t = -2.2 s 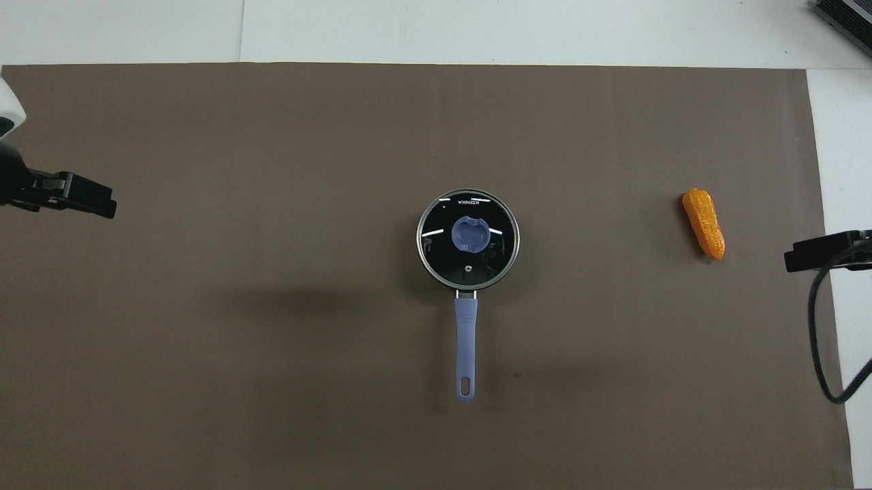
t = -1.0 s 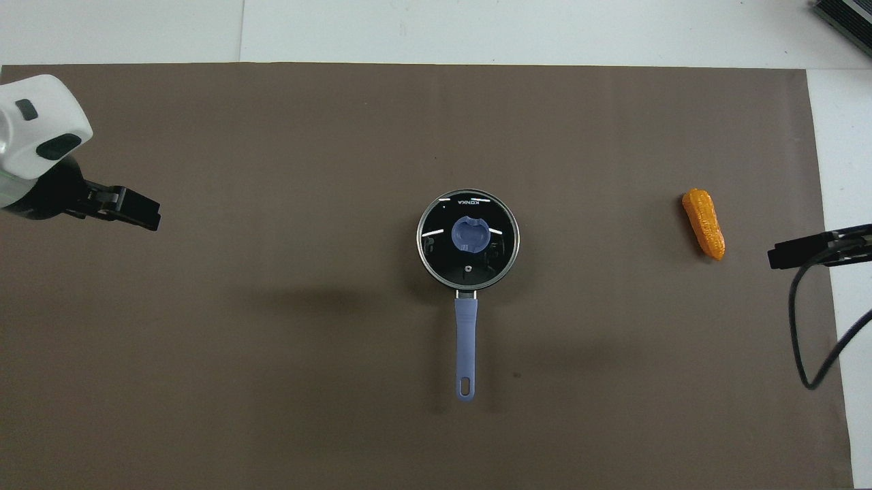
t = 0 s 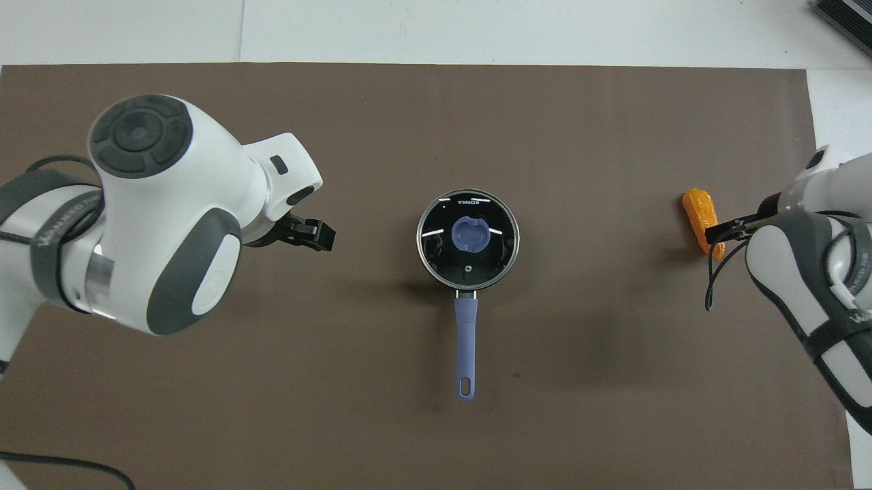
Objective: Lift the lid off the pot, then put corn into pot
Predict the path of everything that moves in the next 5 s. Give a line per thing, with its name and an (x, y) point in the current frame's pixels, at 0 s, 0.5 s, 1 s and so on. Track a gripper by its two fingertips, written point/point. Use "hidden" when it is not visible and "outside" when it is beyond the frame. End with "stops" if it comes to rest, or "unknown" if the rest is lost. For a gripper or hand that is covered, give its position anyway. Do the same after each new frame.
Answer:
glass lid with blue knob: (467, 240) (467, 240) (467, 240) (467, 240) (467, 240) (467, 239) (467, 238) (440, 223) (371, 192) (286, 193) (212, 206)
orange corn cob: (703, 223) (703, 223) (703, 223) (704, 222) (710, 217) (748, 219) (756, 223) (745, 223) (709, 225) (603, 229) (510, 234)
robot's left gripper: (319, 242)/(260, 230) (405, 242)/(348, 241) (463, 238)/(408, 244) (485, 238)/(432, 247) (493, 235)/(440, 245) (491, 237)/(441, 246) (487, 239)/(452, 246) (478, 224)/(440, 233) (395, 188)/(356, 192) (294, 191)/(254, 190) (217, 205)/(179, 201)
robot's right gripper: (758, 226)/(710, 236) (732, 215)/(687, 225) (727, 203)/(682, 212) (713, 208)/(684, 214) (710, 201)/(690, 206) (747, 203)/(726, 210) (754, 207)/(733, 214) (766, 206)/(744, 213) (726, 206)/(702, 214) (600, 214)/(575, 218) (513, 221)/(490, 224)

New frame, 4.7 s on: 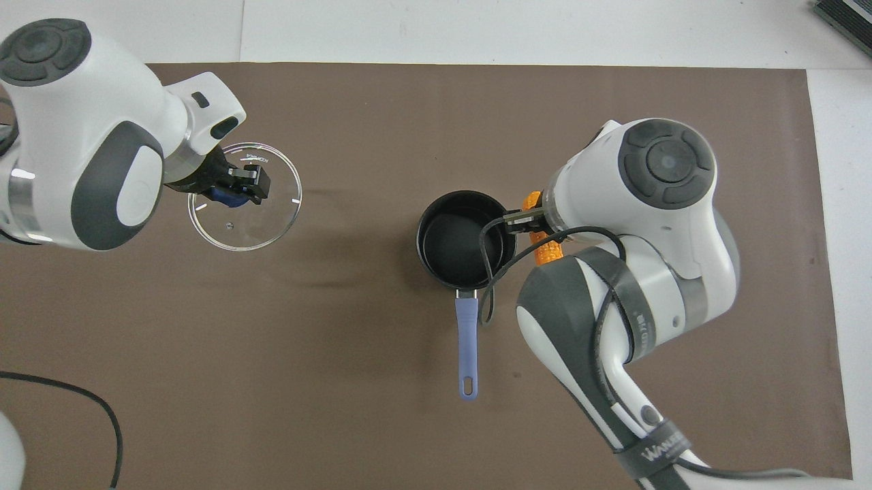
glass lid with blue knob: (245, 196) (185, 219) (144, 258) (132, 282) stops
orange corn cob: (545, 230) (486, 237) (469, 241) (471, 242) (473, 239) (464, 242) stops
robot's left gripper: (258, 197)/(218, 194) (195, 219)/(158, 214) (143, 261)/(110, 254) (135, 291)/(105, 284) (144, 293)/(105, 284) (127, 264)/(79, 253) (136, 220)/(81, 214) (136, 209)/(73, 210) (103, 214)/(33, 214) (99, 219)/(26, 216) (93, 227)/(19, 223)
robot's right gripper: (553, 220)/(528, 224) (495, 220)/(472, 223) (475, 237)/(454, 240) (477, 239)/(456, 243) (486, 229)/(465, 232) (472, 234)/(452, 237) (488, 225)/(445, 233) (535, 203)/(480, 209) (666, 200)/(601, 201) (770, 231)/(698, 234) (868, 260)/(786, 259)

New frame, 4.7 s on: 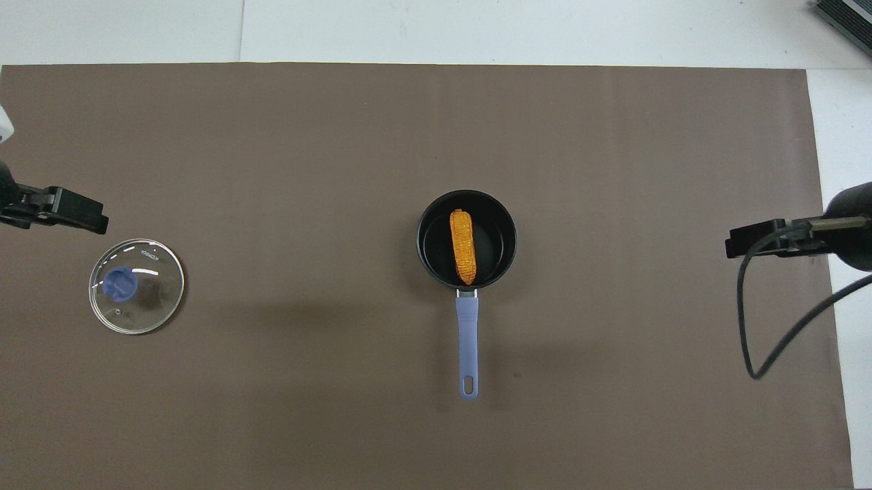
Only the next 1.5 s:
robot's right gripper: (808, 246)/(732, 248) outside/(792, 257) outside/(794, 257) outside/(797, 257)

